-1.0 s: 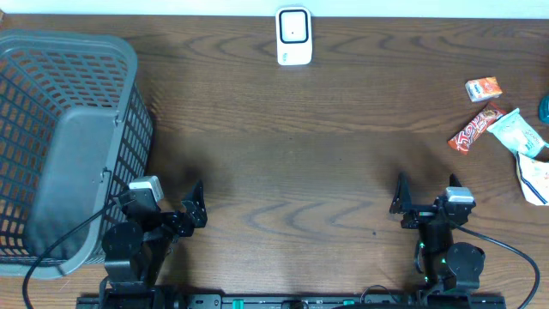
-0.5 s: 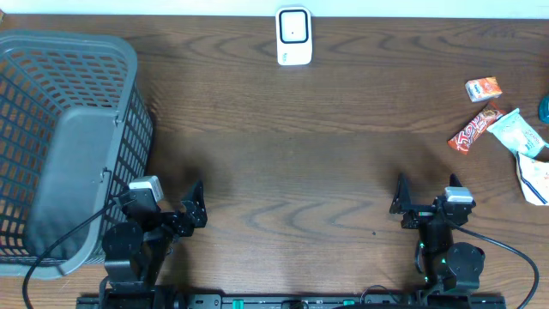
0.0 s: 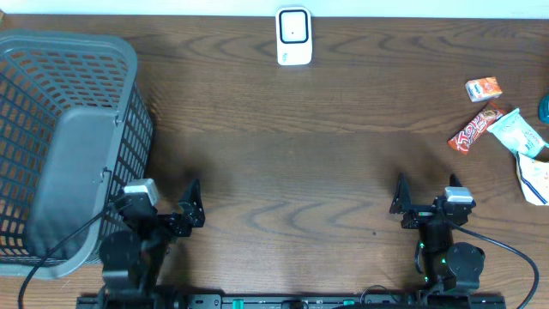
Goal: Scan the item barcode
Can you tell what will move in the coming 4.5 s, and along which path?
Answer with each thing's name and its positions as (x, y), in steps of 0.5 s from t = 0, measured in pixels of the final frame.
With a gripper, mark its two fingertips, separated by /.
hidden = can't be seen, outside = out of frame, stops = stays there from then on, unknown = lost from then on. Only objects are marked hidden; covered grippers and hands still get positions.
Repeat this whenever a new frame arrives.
robot's left gripper: (156, 183)/(197, 180) (141, 171)/(183, 168) (141, 177)/(185, 174) stops

